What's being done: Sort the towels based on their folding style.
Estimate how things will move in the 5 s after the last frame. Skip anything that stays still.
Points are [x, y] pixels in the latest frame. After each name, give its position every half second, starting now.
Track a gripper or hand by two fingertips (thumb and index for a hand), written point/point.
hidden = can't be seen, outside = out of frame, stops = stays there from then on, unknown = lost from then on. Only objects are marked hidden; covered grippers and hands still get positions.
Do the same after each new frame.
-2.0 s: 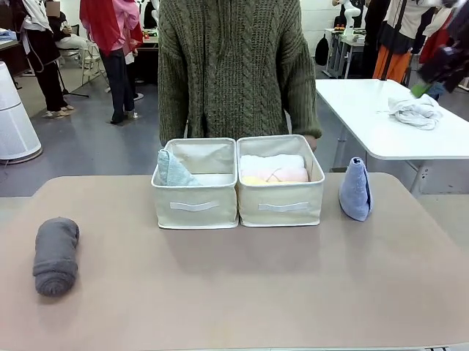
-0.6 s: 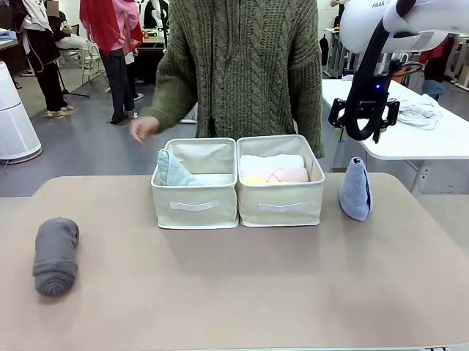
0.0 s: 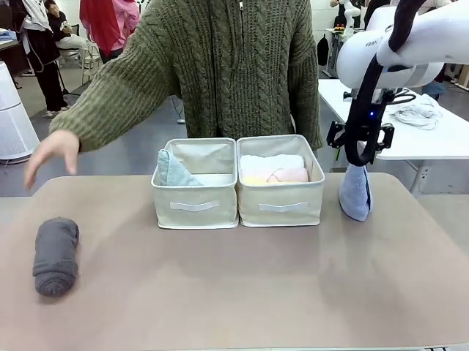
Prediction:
dark gray rolled towel: [56, 257] [56, 257] [56, 254] [83, 172] [121, 106] [205, 105] [250, 118] [270, 142] [281, 161] [280, 173] [281, 186]
blue triangle-folded towel: [356, 191] [356, 191] [354, 192] [364, 184] [371, 174] [367, 156] [393, 156] [439, 169] [465, 177] stops
hand on the left: [73, 174]/[28, 189] [77, 246]/[30, 263] [75, 244]/[33, 256] [86, 156]/[63, 188] [112, 86]/[104, 130] [196, 87]/[192, 115] [243, 104]/[242, 124] [265, 132]/[266, 148] [280, 153]/[282, 167] [285, 166]/[287, 179] [283, 176]/[287, 187]
hand on the right: outside outside outside outside [311, 156]/[315, 161] [315, 140]/[318, 144] [307, 137]/[312, 142] [292, 142]/[299, 150] [283, 150]/[291, 159] [283, 162]/[290, 169] [280, 171]/[294, 178]
robot's right gripper: [370, 163]/[336, 161] [355, 174]/[346, 173] [351, 177]/[350, 177] [356, 176]/[350, 176] [388, 149]/[380, 150] [395, 115]/[387, 115] [392, 127]/[384, 128] outside outside stops

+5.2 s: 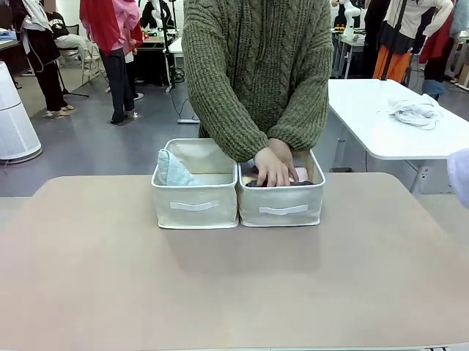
blue triangle-folded towel: [462, 177] [442, 156] [429, 160] [429, 160] [406, 148] [298, 100] [225, 111] [215, 125] [212, 125] [207, 130] [206, 144]
hand on the left: [281, 179]/[287, 189] [281, 182]/[284, 195] [281, 179]/[284, 192] [268, 139]/[268, 157] [222, 97]/[224, 111] outside outside outside outside outside outside
hand on the right: [278, 173]/[298, 181] [280, 173]/[299, 181] [281, 173]/[301, 181] [289, 141]/[294, 153] [326, 148]/[329, 153] outside outside outside [314, 167]/[318, 173] [317, 169]/[321, 174] [320, 170]/[325, 175]
robot's right gripper: outside outside [465, 129]/[458, 133] [464, 130]/[457, 134] [450, 125]/[444, 129] [312, 59]/[310, 63] [236, 86]/[235, 91] [228, 97]/[227, 101] [225, 97]/[224, 101] [219, 104]/[218, 108] [216, 123]/[216, 126]

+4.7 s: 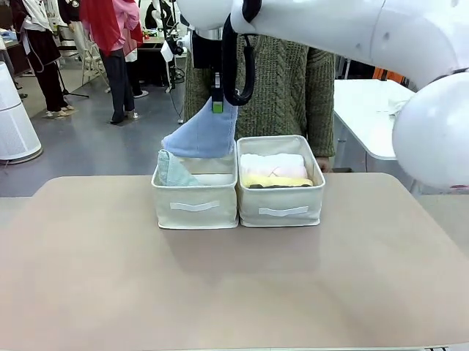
blue triangle-folded towel: [205, 132] [206, 151] [207, 160] [209, 164] [207, 164] [207, 163] [209, 168] [210, 172] [212, 175] stops
robot's right gripper: [218, 109]/[218, 112] [215, 131]/[215, 134] [213, 138]/[213, 141] [215, 144]/[215, 148] [210, 145]/[210, 149] [209, 145]/[209, 148] [210, 146]/[210, 149] [211, 156]/[211, 159] [212, 162]/[212, 165] [211, 160]/[211, 167] [210, 153]/[210, 167]

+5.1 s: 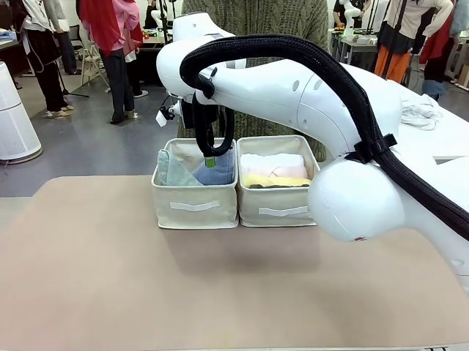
robot's right gripper: [210, 152]/[210, 167] [209, 149]/[209, 164] [232, 93]/[225, 108] [290, 104]/[276, 114] [340, 127]/[323, 141] [343, 116]/[328, 130] [343, 112]/[328, 126] [385, 96]/[398, 102] [456, 96]/outside outside outside

